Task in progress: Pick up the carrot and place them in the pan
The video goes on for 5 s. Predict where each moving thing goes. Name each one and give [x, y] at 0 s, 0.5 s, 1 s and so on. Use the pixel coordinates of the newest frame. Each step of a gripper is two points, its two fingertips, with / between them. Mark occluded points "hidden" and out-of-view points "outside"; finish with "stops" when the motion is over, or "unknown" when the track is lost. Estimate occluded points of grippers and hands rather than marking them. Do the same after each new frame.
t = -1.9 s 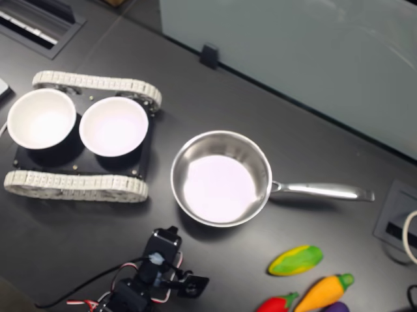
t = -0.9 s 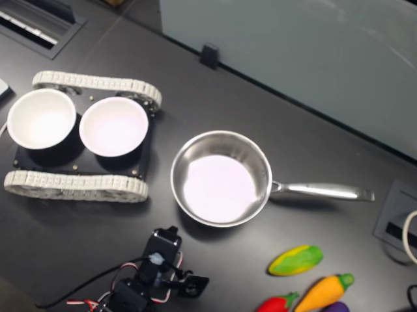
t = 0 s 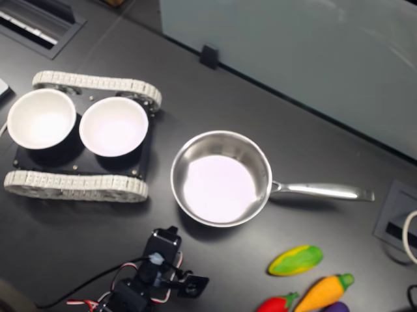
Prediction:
robot's right gripper: [178, 224]/[177, 225] [174, 225]/[173, 226] [174, 220]/[173, 221] [177, 211]/[176, 212] [210, 204]/[208, 205] [256, 218]/[255, 218] [303, 251]/[292, 255] [332, 282]/[300, 292] [348, 297]/outside [349, 295]/outside [361, 300]/outside

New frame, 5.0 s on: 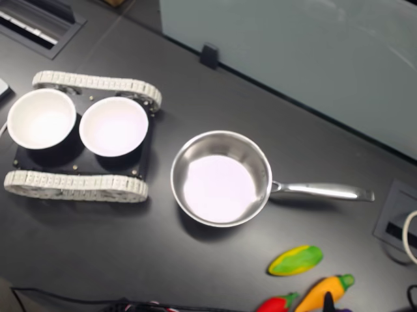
orange toy carrot: [324, 294] [325, 294] [325, 291] [325, 291] [325, 291] [326, 291] [334, 300] [337, 301] [346, 288] [360, 282] [335, 240]
yellow and green toy corn: [296, 261] [296, 261] [296, 261] [296, 261] [297, 265] [299, 270] [299, 270] [299, 270] [299, 270] [299, 270] hidden
robot's right gripper: [361, 300]/outside [358, 296]/outside [345, 288]/[297, 306] [349, 284]/[305, 304] [343, 284]/[304, 305] [339, 291]/[308, 309] [318, 305]/[311, 309] [311, 297]/[306, 299] [319, 277]/[313, 279] [351, 266]/[344, 267] [335, 215]/[328, 216]

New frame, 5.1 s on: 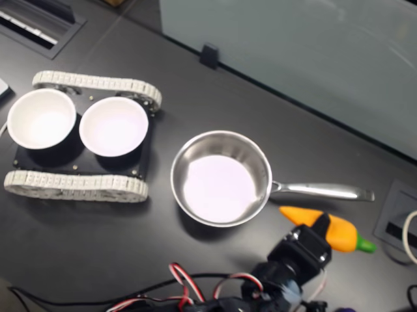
orange toy carrot: [328, 229] [290, 187] [245, 175] [231, 173] [229, 175] [225, 175] [221, 175] stops
robot's right gripper: [330, 206]/[323, 207] [289, 166]/[284, 169] [245, 162]/[241, 165] [227, 164]/[223, 167] [235, 160]/[223, 172] [238, 149]/[213, 176] [247, 137]/[214, 172] [214, 164]/[213, 166] [187, 185]/[186, 185] [180, 210]/[180, 211] [173, 222]/[172, 223]

